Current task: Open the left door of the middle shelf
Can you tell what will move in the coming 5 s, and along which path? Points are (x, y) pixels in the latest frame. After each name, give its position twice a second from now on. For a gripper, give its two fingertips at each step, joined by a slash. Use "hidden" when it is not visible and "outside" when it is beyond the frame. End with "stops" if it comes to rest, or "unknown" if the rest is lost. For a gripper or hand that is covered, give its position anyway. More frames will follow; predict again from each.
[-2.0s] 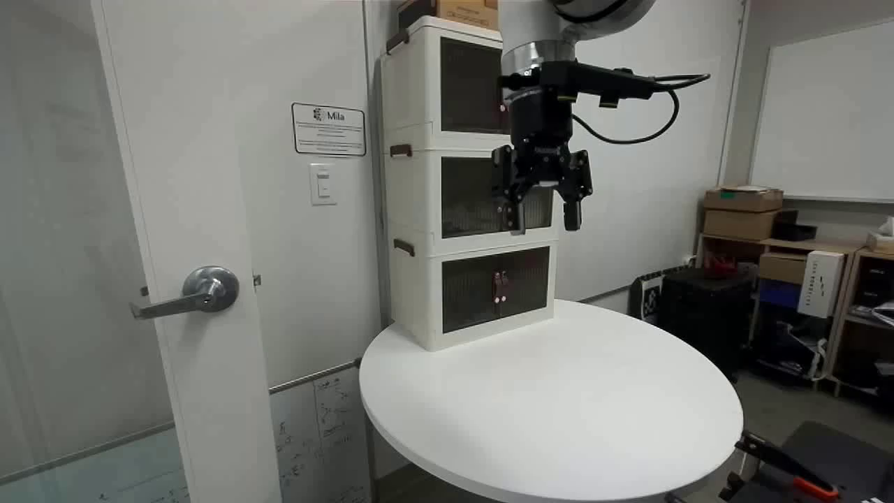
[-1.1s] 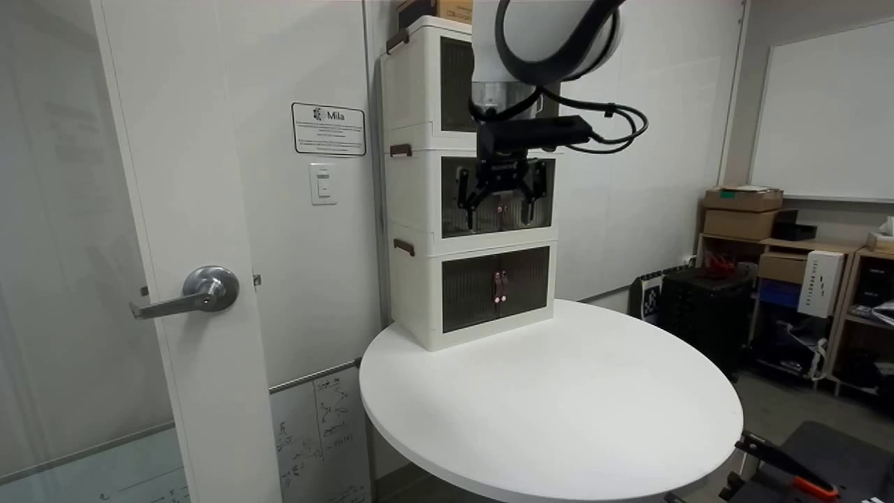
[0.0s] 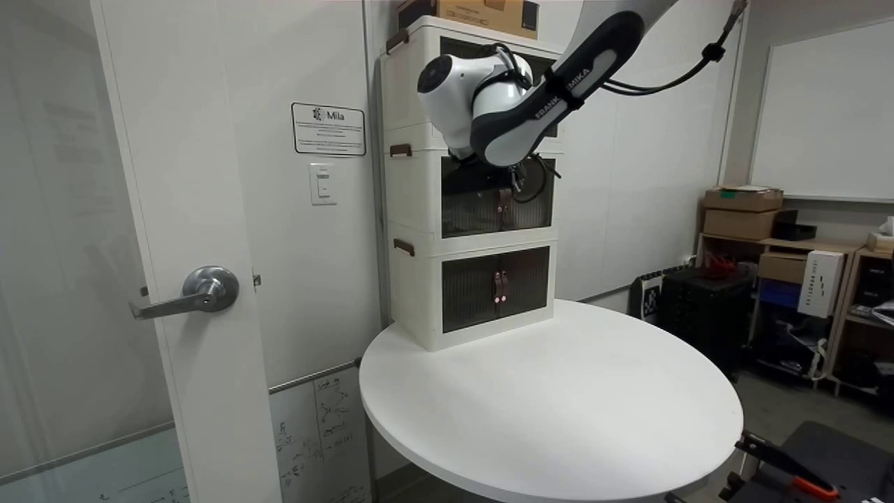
gripper: (517, 187)/(482, 191) (525, 189)/(493, 190) (528, 190)/(498, 189) (529, 195)/(500, 193) (526, 197)/(496, 194) (530, 198)/(501, 195) (533, 202)/(504, 199) (536, 205)/(506, 202) (543, 208)/(512, 204) (543, 211)/(512, 204) (528, 217)/(497, 207)

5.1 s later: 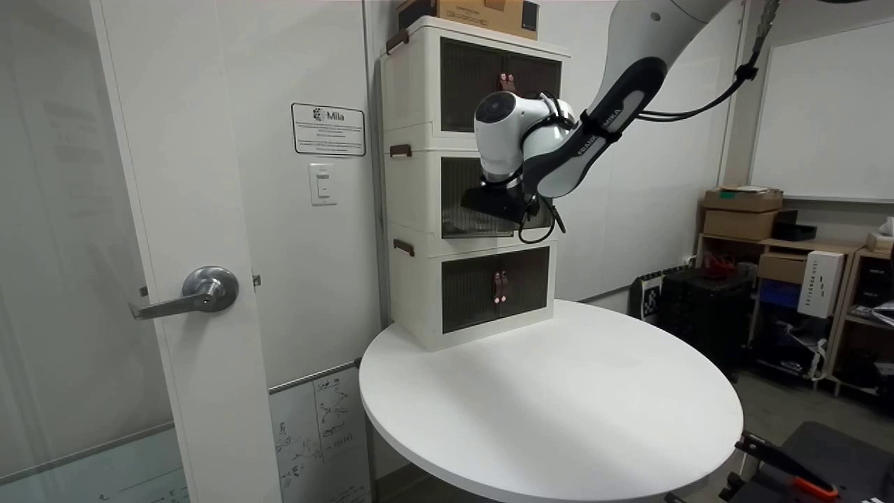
gripper: (525, 219)/(494, 209) (513, 222)/(476, 217) (556, 145)/(515, 158) (567, 114)/(531, 131) (564, 117)/(529, 135) (559, 118)/(532, 133) (553, 128)/(539, 141) (534, 136)/(525, 150) (516, 145)/(507, 159) (509, 153)/(500, 168) (509, 167)/(502, 181)

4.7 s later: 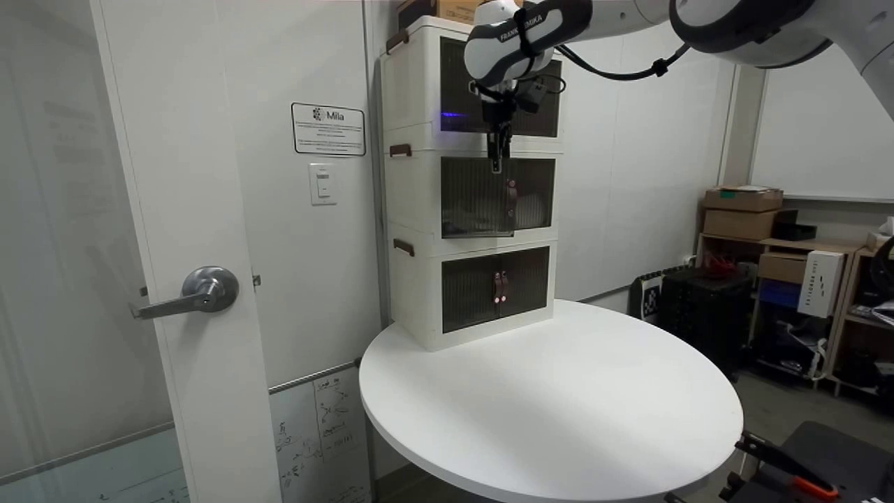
gripper: (508, 158)/(499, 172) (510, 167)/(501, 181) (499, 157)/(489, 170) (483, 158)/(473, 169) (499, 119)/(486, 129) (515, 133)/(502, 144) (518, 163)/(505, 174) (520, 173)/(508, 184) (509, 175)/(498, 186) (499, 175)/(485, 187) (487, 176)/(469, 187)

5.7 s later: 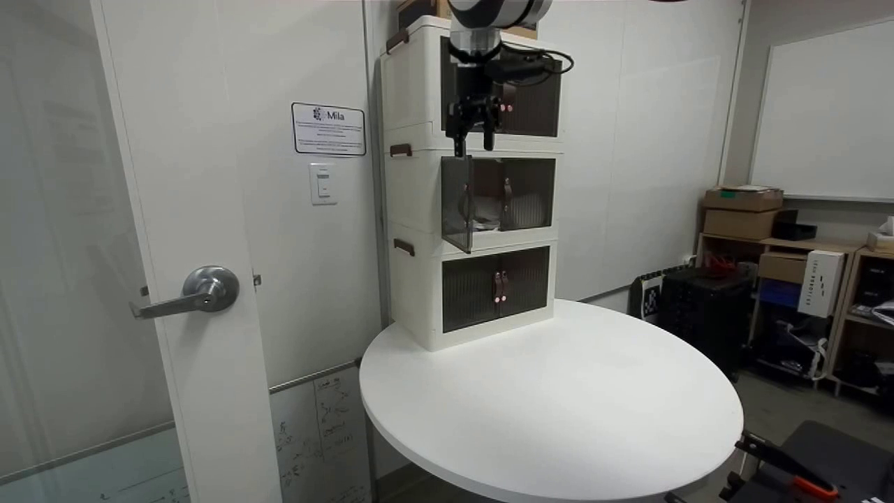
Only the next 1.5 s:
gripper: (489, 150)/(463, 159) (535, 112)/(507, 120) (551, 115)/(528, 123) (546, 137)/(523, 140)

